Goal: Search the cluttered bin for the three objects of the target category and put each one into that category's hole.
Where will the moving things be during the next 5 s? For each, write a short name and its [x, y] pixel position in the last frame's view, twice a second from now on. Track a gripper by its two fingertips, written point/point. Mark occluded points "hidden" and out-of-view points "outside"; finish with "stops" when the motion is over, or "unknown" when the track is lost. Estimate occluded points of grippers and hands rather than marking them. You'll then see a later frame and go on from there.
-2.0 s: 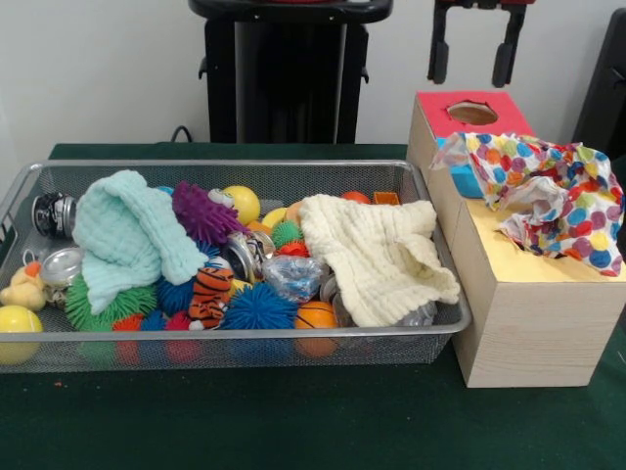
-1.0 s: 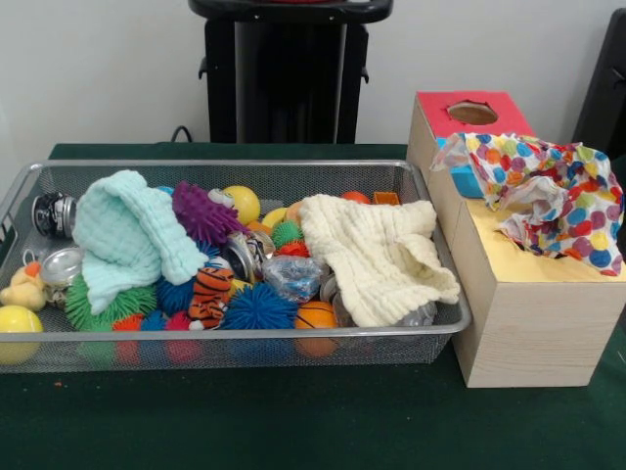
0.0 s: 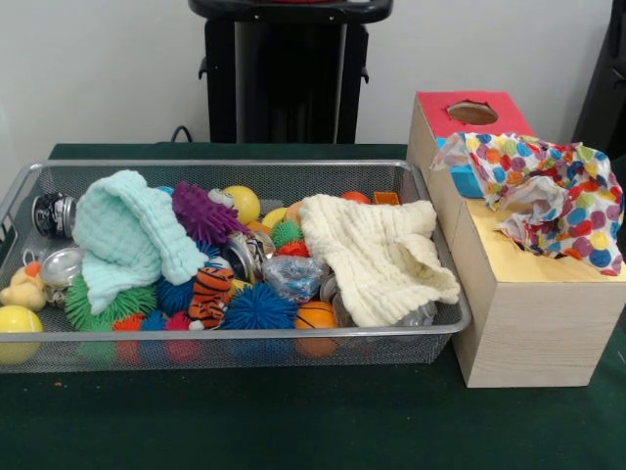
crumpled polka-dot paper: [548, 194] [548, 194] [548, 194] [548, 194] [548, 194] [548, 194] [548, 195] [545, 195] [534, 187] [533, 191] [535, 201]
gripper: [624, 58]/[624, 58] [607, 89]/[607, 89] [559, 126]/[559, 126] [536, 143]/[536, 143] [537, 143]/[537, 143] [546, 142]/[546, 142] [555, 159]/[555, 159] [553, 184]/[553, 184] [529, 201]/[529, 201] [526, 204]/[526, 204] [523, 214]/[523, 214]

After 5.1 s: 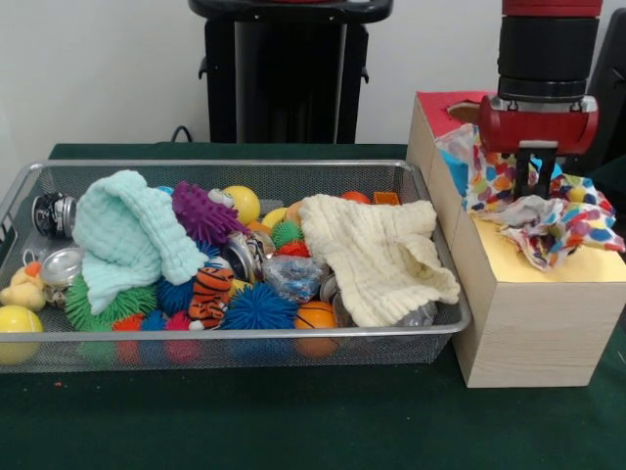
crumpled polka-dot paper: [536, 203] [543, 223] [550, 237] [542, 235] [541, 235] [540, 235] [542, 232] stops
gripper: [523, 216]/[523, 216] [531, 238]/[531, 238] [543, 266]/[543, 266] [543, 306]/[543, 306] [543, 306]/[543, 306] [536, 303]/[536, 303] [535, 277]/[535, 277] [547, 239]/[547, 239] [579, 197]/[579, 197] [595, 158]/[595, 158] [595, 149]/[595, 149]

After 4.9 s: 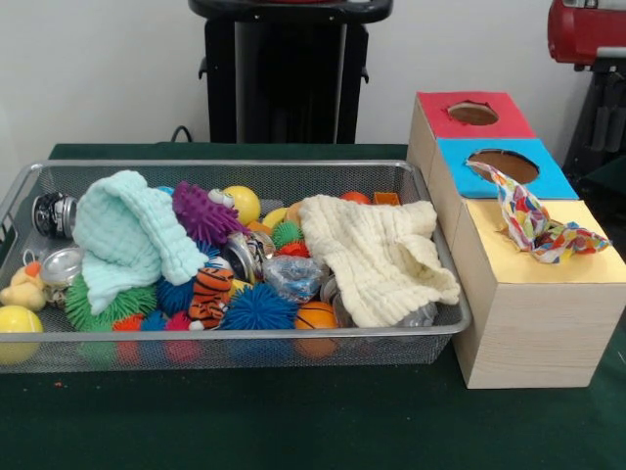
crumpled polka-dot paper: [542, 227] [542, 227] [542, 227] [542, 227] [542, 227] [542, 227] [543, 227] [544, 228] [546, 231] [549, 235] [553, 241]
gripper: [599, 147]/[599, 147] [567, 155]/[567, 155] [537, 163]/[537, 163] [528, 188]/[528, 188] [512, 213]/[512, 213] [503, 228]/[503, 228] [509, 239]/[509, 239] [515, 238]/[515, 238] [530, 237]/[529, 237] [520, 253]/[520, 253] [519, 291]/[519, 291]

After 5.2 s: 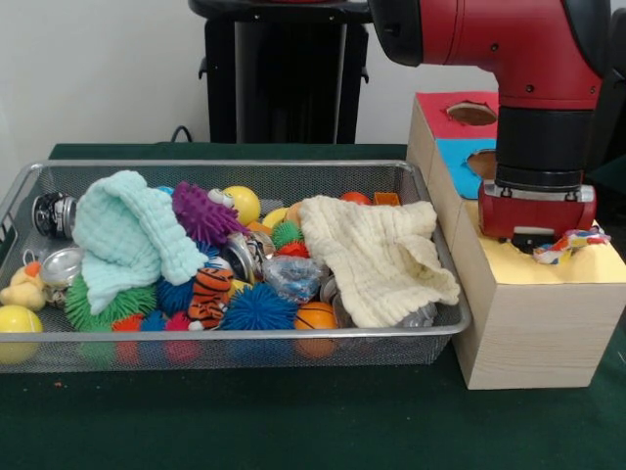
crumpled polka-dot paper: [555, 244] [555, 244] [553, 242] [548, 234] stops
gripper: [522, 300]/[522, 300] [525, 306]/[525, 306] [524, 299]/[524, 299] [534, 250]/[534, 250] [555, 211]/[555, 211] [579, 192]/[579, 192] [605, 159]/[605, 159] outside outside outside outside

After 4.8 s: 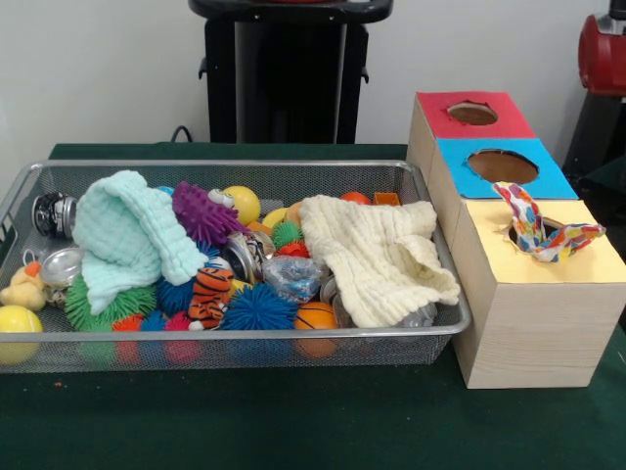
gripper: outside outside [599, 220]/[599, 220] [566, 240]/[566, 240] [571, 252]/[571, 252] [604, 248]/[604, 248] [594, 248]/[594, 248] [562, 250]/[562, 250] [538, 249]/[538, 249] [529, 250]/[529, 250] [529, 253]/[529, 253]

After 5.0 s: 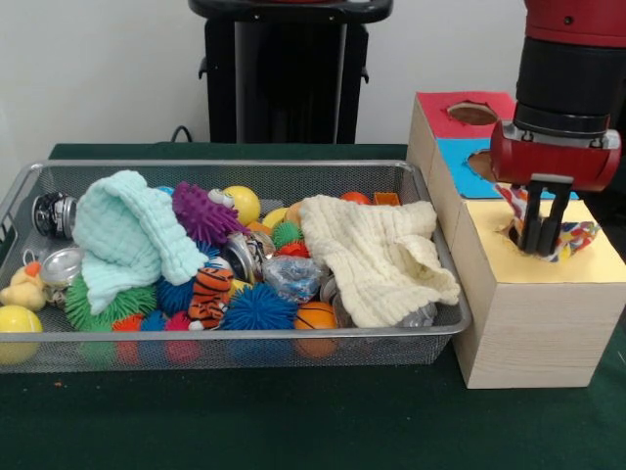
gripper: [531, 253]/[531, 253] [529, 254]/[529, 254] [529, 255]/[529, 255] [538, 252]/[538, 252] [560, 241]/[560, 241] [560, 238]/[560, 238] [559, 240]/[559, 240] [559, 241]/[559, 241] [560, 244]/[560, 244] [556, 258]/[556, 258] [556, 258]/[556, 258]

